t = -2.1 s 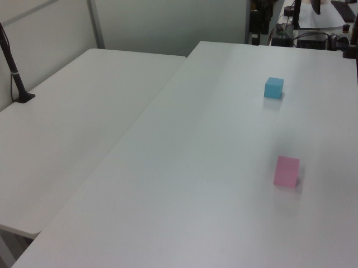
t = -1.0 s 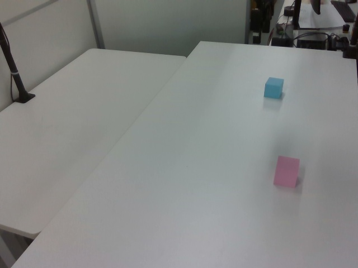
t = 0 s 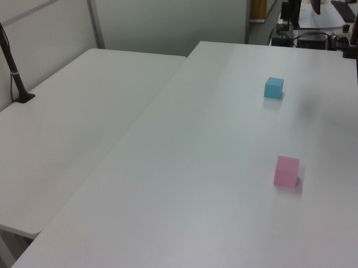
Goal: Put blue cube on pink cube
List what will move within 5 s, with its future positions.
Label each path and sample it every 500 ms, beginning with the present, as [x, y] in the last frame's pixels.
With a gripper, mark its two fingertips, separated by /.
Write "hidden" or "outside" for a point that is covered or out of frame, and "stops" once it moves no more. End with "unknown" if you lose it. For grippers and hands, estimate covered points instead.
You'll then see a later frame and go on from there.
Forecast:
blue cube: [274, 88] [274, 88] [274, 88] [274, 88] [274, 88] [272, 84] [278, 36] [274, 28] [250, 45] [243, 67] [251, 76]
gripper: [294, 23]/[286, 31] [286, 56]/[278, 64] [283, 74]/[276, 83] [280, 78]/[272, 88] [278, 84]/[273, 92] [275, 80]/[271, 86] [282, 35]/[277, 41] [277, 25]/[272, 31] [252, 43]/[247, 50] [245, 67]/[240, 76] [256, 72]/[253, 83]

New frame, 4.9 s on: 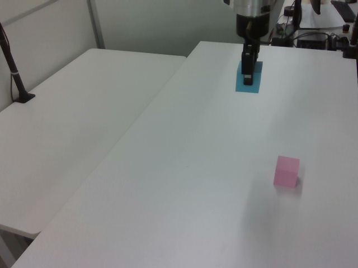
blue cube: [249, 77] [258, 74] [277, 102] [290, 127] [293, 144] [292, 149] [291, 153] [290, 157] stops
gripper: [252, 73]/[249, 84] [260, 71]/[257, 82] [283, 92]/[281, 104] [293, 125]/[291, 138] [296, 140]/[291, 153] [294, 144]/[289, 156] [294, 149]/[290, 161] [293, 147]/[288, 163] [292, 142]/[287, 161] [298, 78]/[291, 94] [292, 35]/[289, 48]

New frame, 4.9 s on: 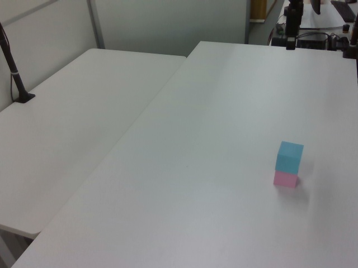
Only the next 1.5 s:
gripper: [294, 36]/[290, 49] [282, 32]/[277, 43] [276, 33]/[271, 44] [272, 31]/[267, 42]

